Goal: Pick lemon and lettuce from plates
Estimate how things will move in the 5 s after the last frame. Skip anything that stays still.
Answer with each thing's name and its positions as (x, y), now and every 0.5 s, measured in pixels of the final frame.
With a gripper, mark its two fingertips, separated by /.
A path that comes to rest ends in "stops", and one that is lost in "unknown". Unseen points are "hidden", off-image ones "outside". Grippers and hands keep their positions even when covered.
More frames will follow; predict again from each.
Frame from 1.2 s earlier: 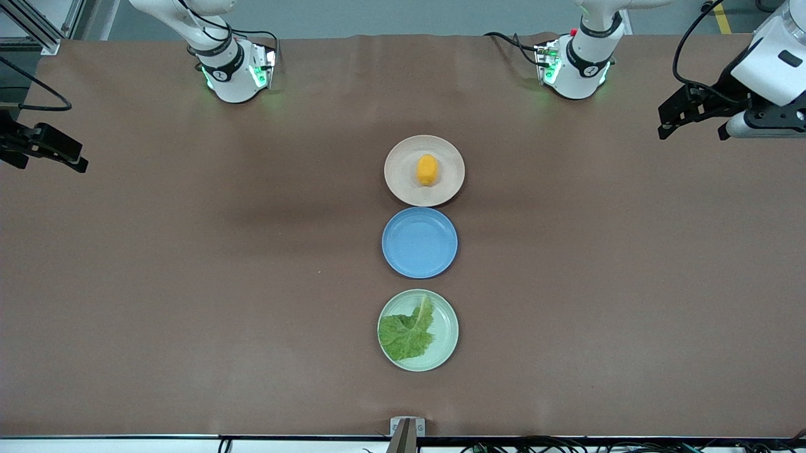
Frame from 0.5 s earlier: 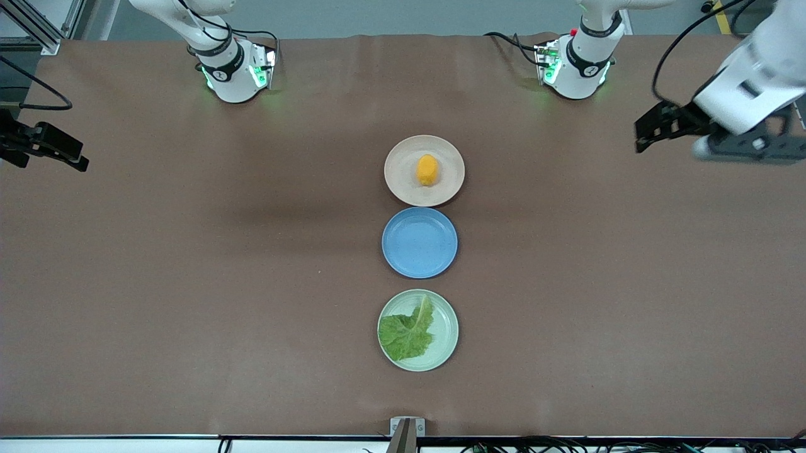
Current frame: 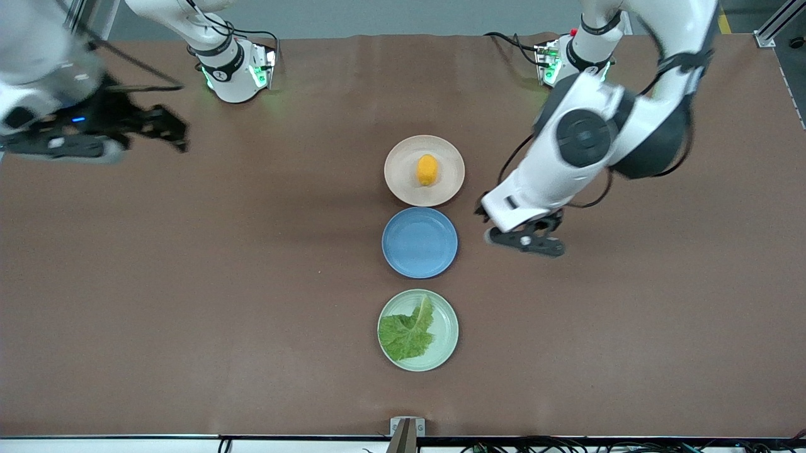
yellow lemon: (427, 170) (427, 170) (427, 170) (427, 170) (427, 171) (427, 170) (417, 168) (291, 172) (173, 208) (157, 238) (175, 254)
green lettuce leaf: (408, 331) (408, 331) (408, 331) (409, 334) (408, 342) (423, 348) (489, 340) (563, 316) (587, 304) stops
robot's left gripper: (487, 219)/(529, 228) (417, 260)/(453, 270) (409, 296)/(439, 305) (407, 302)/(433, 312) (418, 310)/(427, 314) (431, 323)/(433, 324) (509, 314)/(510, 314) (582, 280)/(583, 280) (592, 278)/(615, 276) (642, 258)/(691, 254) (668, 175)/(720, 173)
robot's right gripper: (133, 144)/(185, 146) (325, 127)/(368, 129) (387, 157)/(422, 159) (404, 163)/(436, 165) (408, 163)/(439, 165) (414, 170)/(435, 171) (415, 175)/(436, 177) (275, 162)/(302, 166) (142, 209)/(168, 211) (142, 241)/(165, 243) (166, 253)/(186, 255)

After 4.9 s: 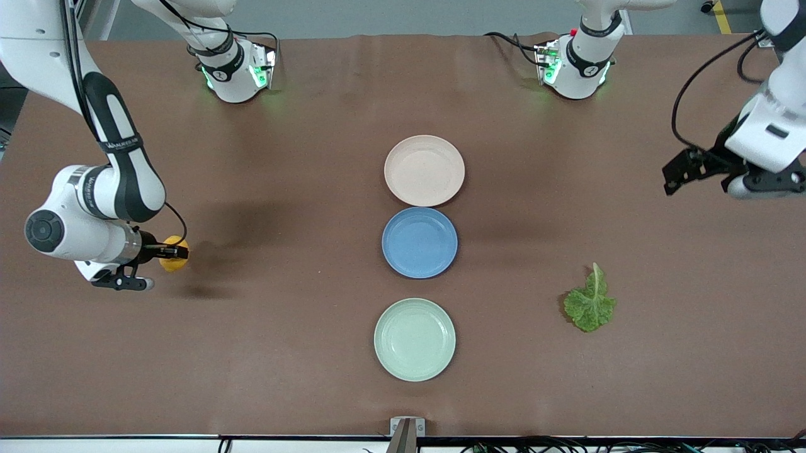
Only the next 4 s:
robot's left gripper: (669, 194)/(721, 191) (670, 141)/(721, 141) (669, 139)/(723, 139) (664, 149)/(717, 149) (659, 148)/(713, 148) (656, 146)/(710, 147) (648, 145)/(702, 147) (647, 150)/(701, 152) (649, 152)/(703, 154)
robot's right gripper: (163, 252)/(183, 254) (172, 257)/(192, 258) (169, 256)/(197, 258) (131, 220)/(168, 224) (109, 177)/(152, 181) (66, 143)/(116, 149) (13, 161)/(69, 164) (26, 170)/(81, 172) (30, 168)/(84, 170)

